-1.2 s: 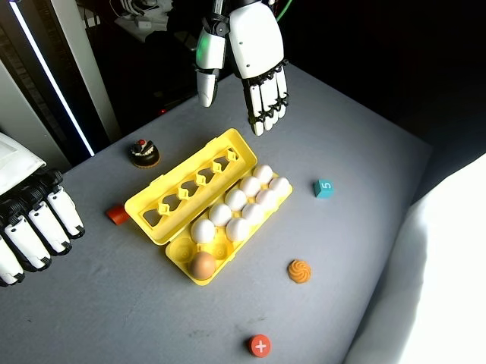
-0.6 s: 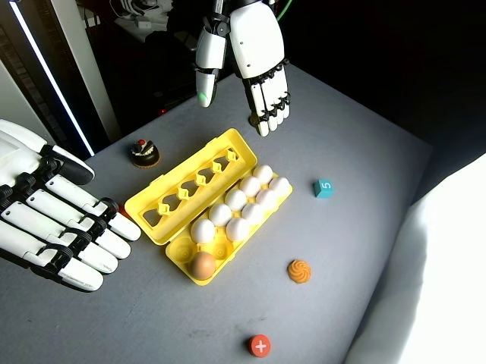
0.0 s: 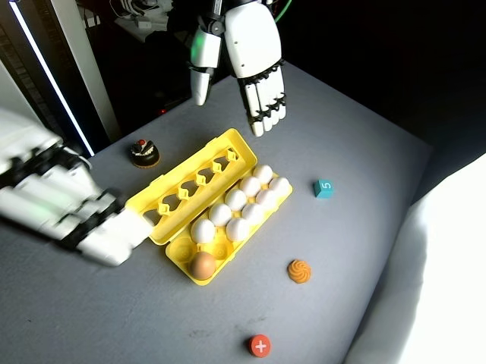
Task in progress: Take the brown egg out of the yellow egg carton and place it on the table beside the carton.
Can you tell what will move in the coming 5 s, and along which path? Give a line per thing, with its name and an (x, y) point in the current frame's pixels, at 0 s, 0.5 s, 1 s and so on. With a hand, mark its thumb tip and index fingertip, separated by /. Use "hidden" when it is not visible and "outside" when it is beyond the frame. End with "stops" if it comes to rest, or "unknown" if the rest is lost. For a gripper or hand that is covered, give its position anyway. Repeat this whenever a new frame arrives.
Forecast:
brown egg: (202, 265) hidden hidden hidden hidden hidden (207, 271) hidden hidden hidden (175, 313)
left robot hand: (88, 173)/(147, 227) (141, 206)/(210, 264) (184, 245)/(256, 280) (207, 259)/(279, 276) (208, 262)/(278, 276) (209, 266)/(277, 275) (208, 272)/(274, 279) (199, 287)/(267, 299) (189, 302)/(260, 319) (183, 307)/(252, 319) (190, 302)/(258, 301)

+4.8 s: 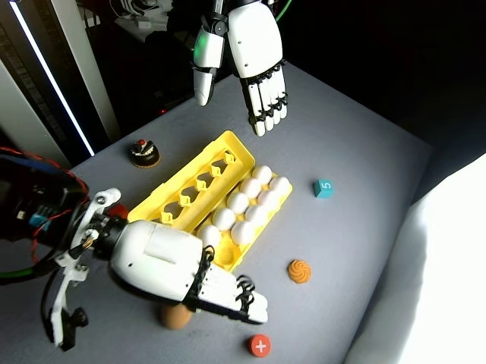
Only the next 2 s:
brown egg: (177, 310) (175, 316) (182, 316) (189, 317) (195, 318)
left robot hand: (188, 300)/(257, 303) (187, 301)/(253, 298) (138, 265)/(194, 281) (88, 230)/(134, 264) (44, 199)/(80, 249)

